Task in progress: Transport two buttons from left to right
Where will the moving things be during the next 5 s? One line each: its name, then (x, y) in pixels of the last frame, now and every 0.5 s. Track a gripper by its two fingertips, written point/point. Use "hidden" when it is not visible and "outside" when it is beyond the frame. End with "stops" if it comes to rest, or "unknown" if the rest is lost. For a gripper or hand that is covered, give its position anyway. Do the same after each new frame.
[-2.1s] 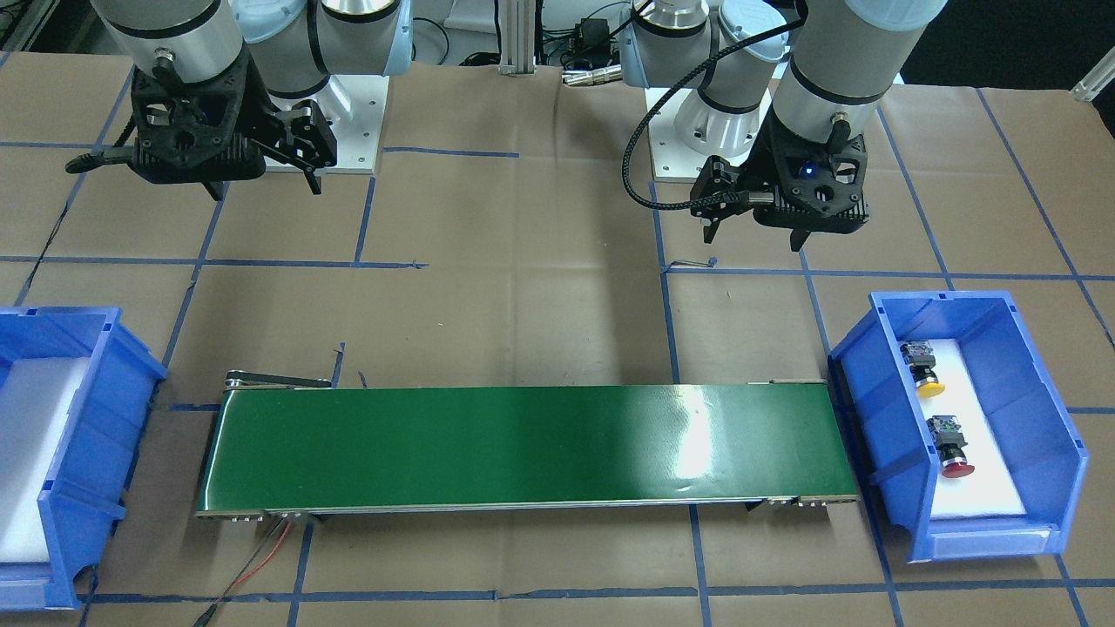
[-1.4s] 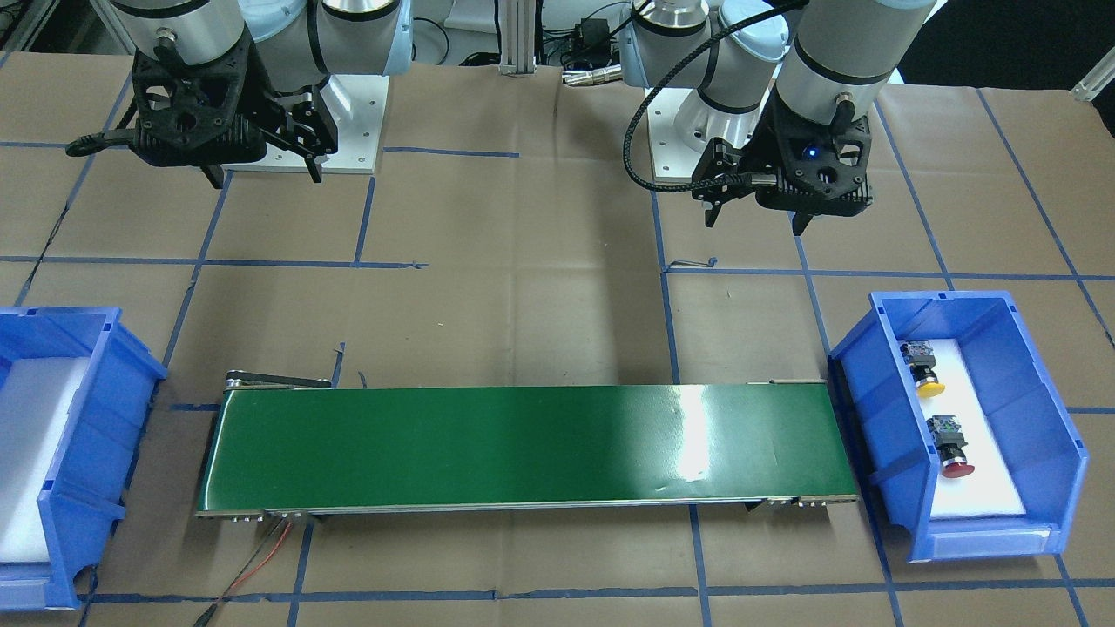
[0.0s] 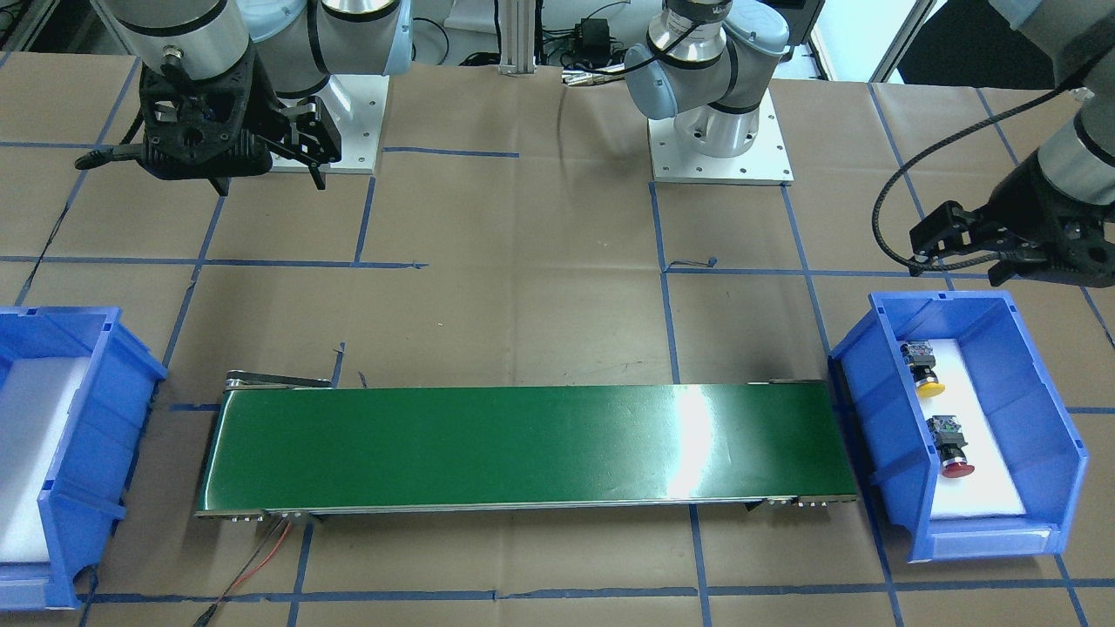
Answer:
yellow push button: (923, 367) (923, 367) (923, 367) (923, 367) (924, 368) (926, 369) (927, 369) (971, 351) (1005, 336) (933, 362) (832, 400)
robot's left gripper: (986, 281)/(913, 272) (1029, 315)/(959, 308) (1018, 346)/(951, 340) (985, 368)/(923, 364) (958, 382)/(899, 379) (952, 384)/(896, 381) (933, 385)/(911, 383) (978, 366)/(956, 365) (1021, 350)/(997, 349) (944, 380)/(916, 379) (831, 413)/(804, 413)

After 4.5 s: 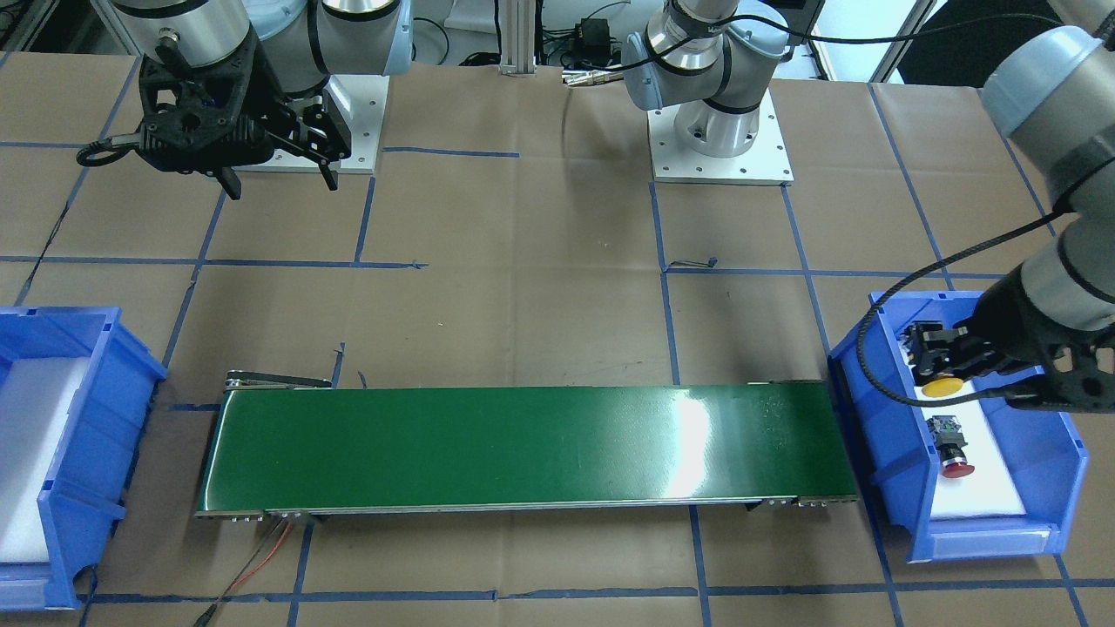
yellow push button: (936, 361) (835, 399) (785, 419) (768, 426) (751, 432) (733, 432) (714, 432) (696, 432) (679, 432) (662, 432) (647, 433)
robot's left gripper: (947, 379)/(920, 378) (833, 411)/(806, 411) (789, 439)/(765, 439) (782, 445)/(756, 445) (810, 442)/(745, 443) (846, 409)/(769, 410) (883, 391)/(800, 390) (960, 398)/(879, 396) (1056, 382)/(980, 379) (1043, 391)/(973, 387) (1005, 402)/(939, 399)

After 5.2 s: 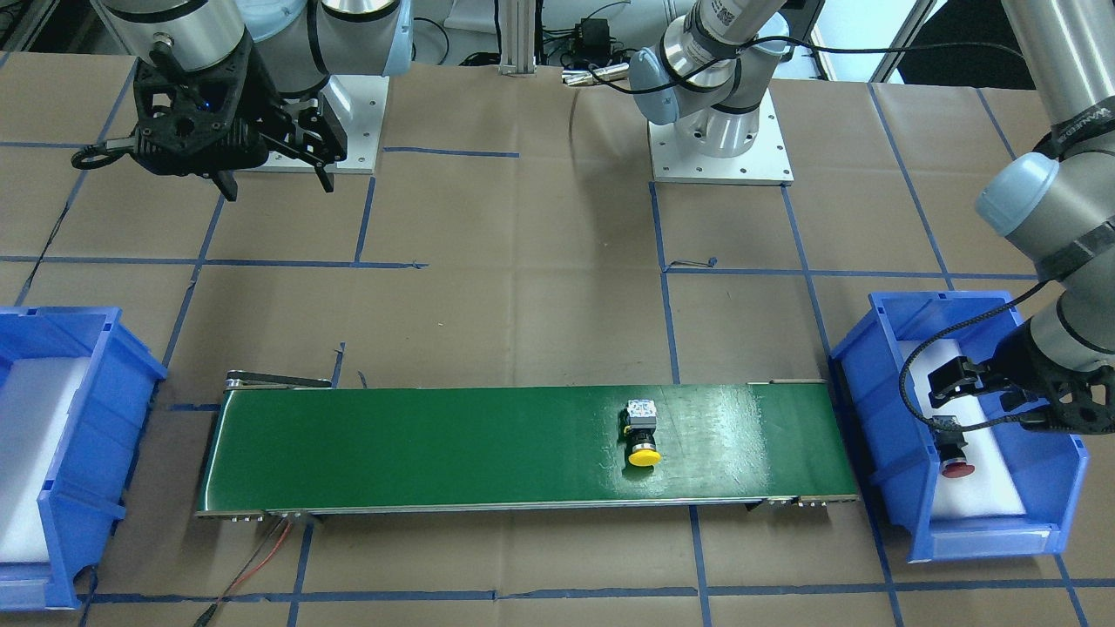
yellow push button: (641, 434) (624, 434) (608, 434) (592, 434) (575, 434) (559, 435) (541, 435) (523, 435) (506, 435) (489, 436) (473, 437)
red push button: (950, 446) (950, 446) (952, 446) (955, 447) (961, 444) (1003, 400) (999, 381) (916, 400) (823, 415) (806, 421) (788, 427)
robot's left gripper: (999, 405)/(933, 402) (981, 422)/(918, 419) (975, 434)/(913, 430) (969, 446)/(926, 443) (968, 447)/(939, 445) (1009, 407)/(977, 404) (1026, 372)/(992, 370) (926, 394)/(891, 393) (832, 405)/(797, 404) (806, 418)/(773, 417) (792, 428)/(761, 427)
robot's right gripper: (327, 188)/(239, 196) (328, 190)/(240, 197) (329, 191)/(241, 198) (328, 191)/(241, 199) (329, 191)/(241, 198) (328, 191)/(240, 199) (326, 193)/(238, 200) (325, 193)/(236, 200) (322, 188)/(233, 194) (330, 206)/(242, 213) (333, 269)/(246, 277)

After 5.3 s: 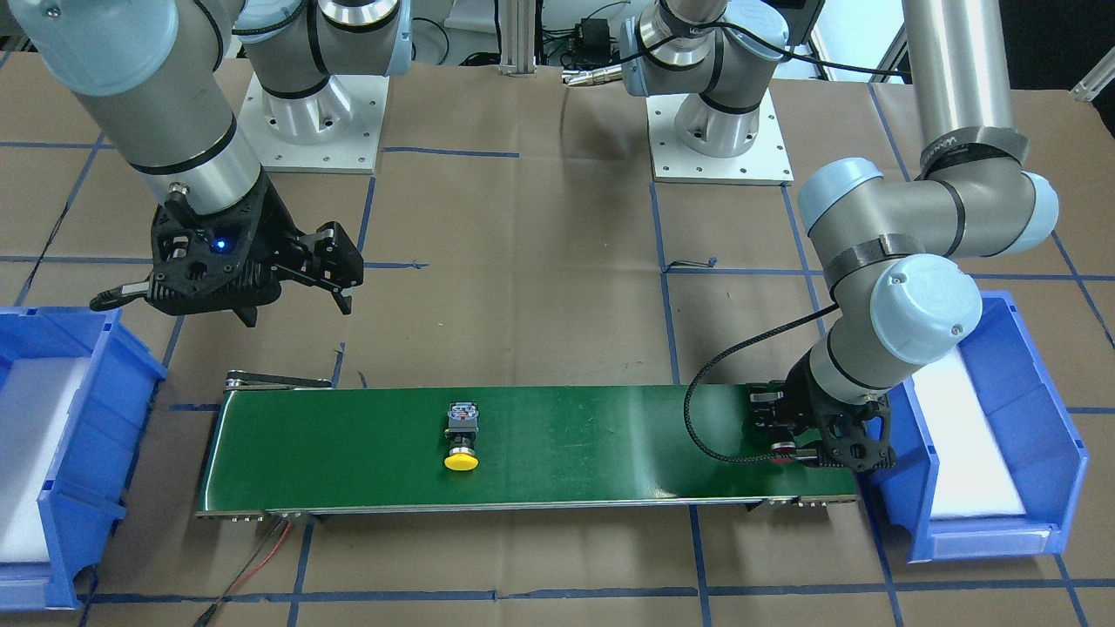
yellow push button: (462, 437) (444, 437) (426, 437) (408, 437) (390, 438) (371, 438) (353, 439) (337, 440) (296, 433) (129, 385) hidden
red push button: (777, 430) (768, 430) (755, 430) (739, 430) (722, 430) (705, 430) (688, 430) (672, 431) (656, 432) (639, 432) (622, 432)
robot's left gripper: (791, 427)/(760, 427) (786, 424)/(756, 424) (813, 423)/(747, 422) (833, 390)/(760, 389) (816, 312)/(740, 310) (799, 247)/(721, 244) stops
robot's right gripper: (344, 305)/(257, 316) (341, 337)/(256, 346) (345, 375)/(263, 382) (354, 412)/(276, 414) (369, 420)/(295, 417) (374, 424)/(300, 420) (377, 430)/(306, 425) (374, 435)/(316, 431) (328, 436)/(297, 434) (162, 388)/(126, 383) outside

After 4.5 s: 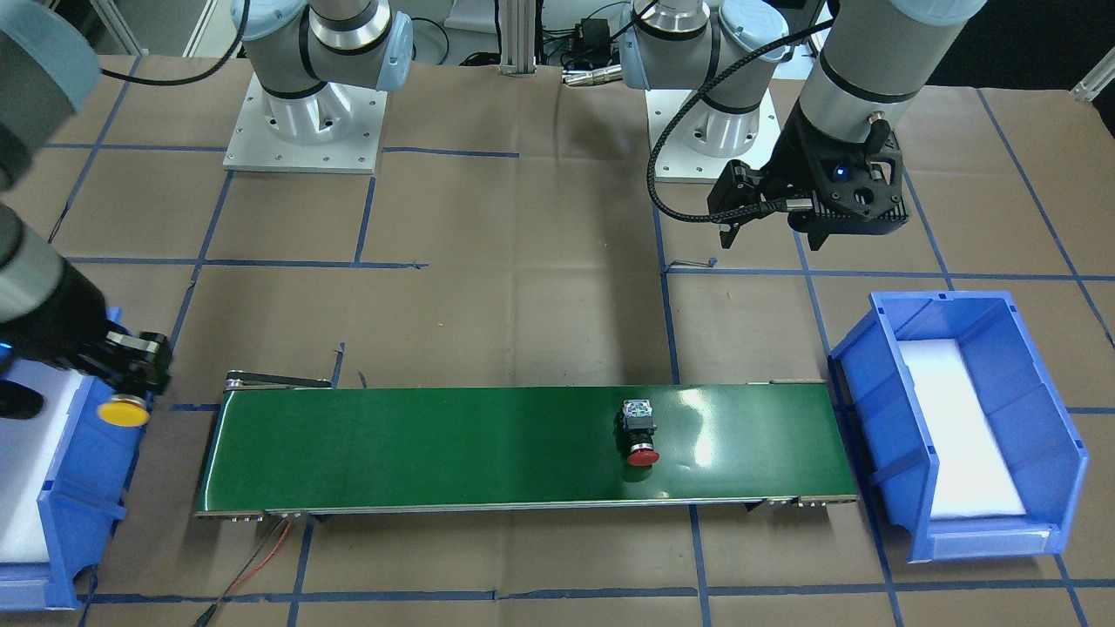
yellow push button: (129, 385) hidden hidden (14, 404) (27, 405) (47, 405) (59, 406) stops
red push button: (639, 432) (622, 432) (605, 432) (588, 433) (571, 434) (553, 434) (534, 434) (516, 435) (497, 435) (480, 435) (463, 435)
robot's right gripper: (170, 391)/(134, 386) outside outside (13, 413)/outside (55, 396)/(24, 395) (68, 396)/(32, 395) (62, 397)/outside outside outside (175, 304)/(76, 294) (283, 288)/(186, 277)

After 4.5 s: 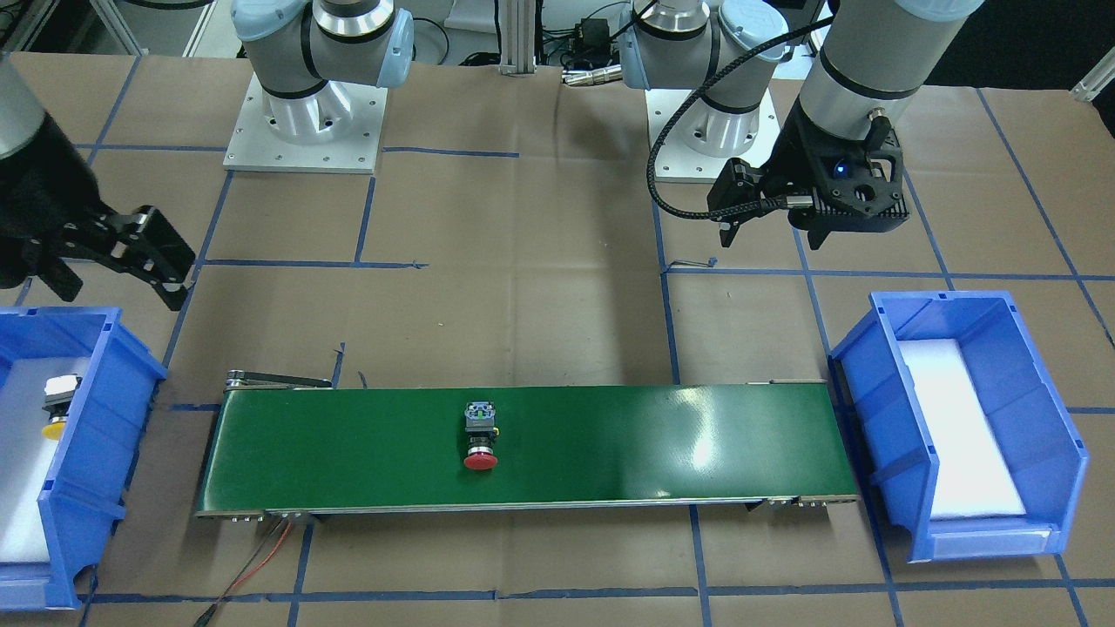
red push button: (481, 435) (463, 435) (445, 436) (426, 437) (409, 437) (391, 437) (373, 438) (355, 439) (341, 434) (322, 427) (151, 374)
robot's right gripper: (171, 304)/(73, 294) (280, 288)/(184, 278) (311, 284)/(222, 274) (319, 311)/(232, 303) (339, 371)/(255, 365) (363, 412)/(284, 409) (374, 429)/(299, 427) (380, 433)/(309, 431) (372, 436)/(319, 434) (348, 421)/(317, 419) (207, 377)/(172, 372)

